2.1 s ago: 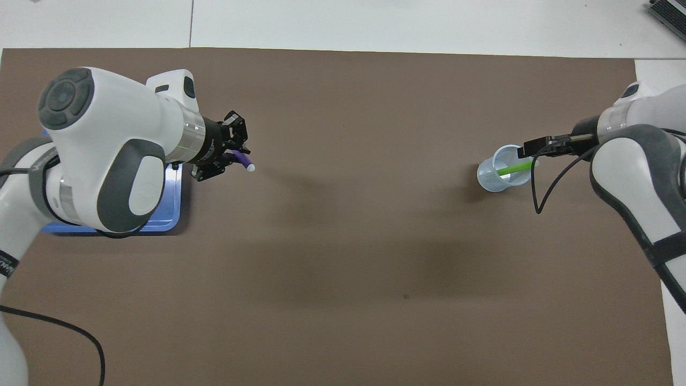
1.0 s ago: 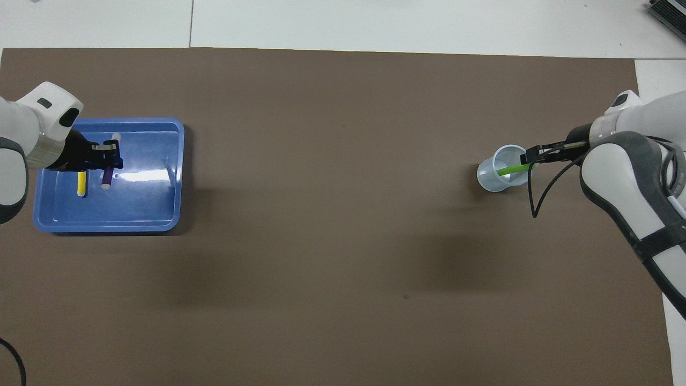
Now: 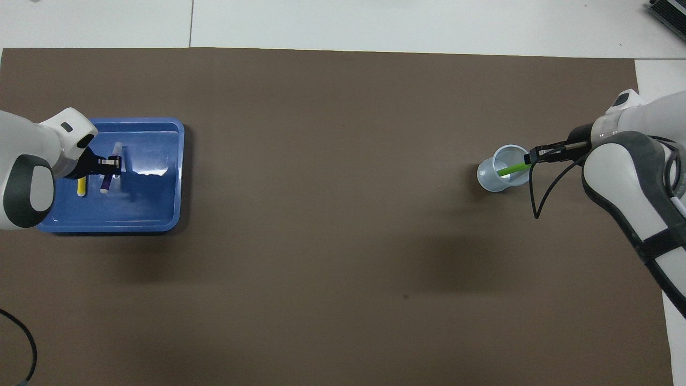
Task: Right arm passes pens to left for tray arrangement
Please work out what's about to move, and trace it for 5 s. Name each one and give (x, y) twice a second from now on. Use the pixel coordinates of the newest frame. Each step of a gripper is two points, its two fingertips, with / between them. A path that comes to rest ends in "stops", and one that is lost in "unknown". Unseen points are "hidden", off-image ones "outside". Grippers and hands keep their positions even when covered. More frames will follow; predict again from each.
green marker: (511, 169) (523, 171) (533, 174) (532, 171) (498, 163) (425, 149) (382, 139) (372, 137) (368, 141) (364, 145) (362, 148)
robot's left gripper: (117, 170)/(109, 170) (120, 174)/(112, 174) (120, 173)/(112, 174) (123, 168)/(99, 170) (143, 150)/(110, 162) (206, 149)/(174, 176) (243, 147)/(223, 188) (279, 132)/(276, 183) (339, 120)/(350, 173) (363, 125)/(377, 173) (359, 123)/(369, 154)
robot's right gripper: (534, 159)/(526, 159) (548, 155)/(541, 156) (565, 161)/(557, 162) (573, 155)/(565, 155) (531, 149)/(524, 147) (447, 137)/(440, 133) (408, 133)/(402, 126) (400, 134)/(394, 127) (400, 138)/(394, 131) (390, 144)/(384, 137) (391, 144)/(385, 138)

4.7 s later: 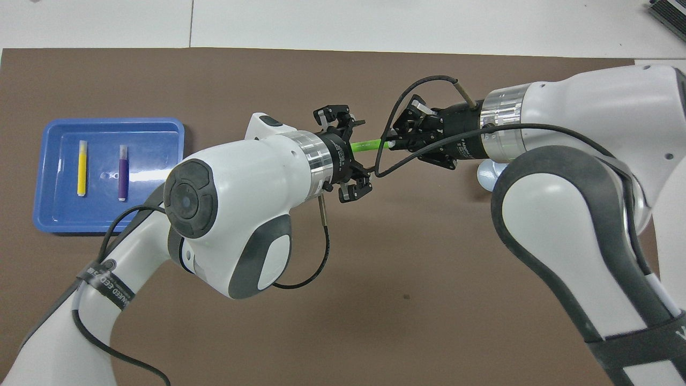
green marker: (362, 147) (362, 148) (363, 147) (355, 152) (321, 166) (256, 164) (184, 162) (144, 153) (143, 155) (153, 163) (157, 168)
robot's left gripper: (359, 121)/(372, 163) (363, 128)/(368, 148) (367, 135)/(369, 145) (363, 143)/(363, 153) (324, 158)/(320, 166) (258, 157)/(252, 163) (194, 159)/(187, 163) (141, 151)/(133, 152) (152, 158)/(144, 158) (156, 165)/(149, 165) (160, 170)/(153, 170)
robot's right gripper: (391, 143)/(385, 136) (391, 143)/(385, 137) (392, 141)/(386, 134) (411, 147)/(389, 123) (500, 147)/(461, 125) (624, 154)/(575, 145) (649, 166)/(596, 159) (630, 169)/(577, 163) (633, 175)/(581, 168) stops

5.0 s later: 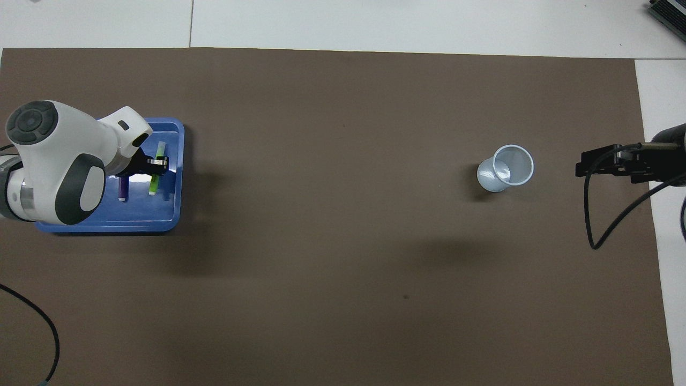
robot's left gripper: (160, 170)/(153, 170) (166, 171)/(148, 171) (171, 169)/(142, 171) (154, 158)/(113, 163) (130, 169)/(82, 175) (104, 193)/(43, 203) (117, 194)/(58, 205) (126, 187)/(69, 197) (125, 182)/(68, 190) stops

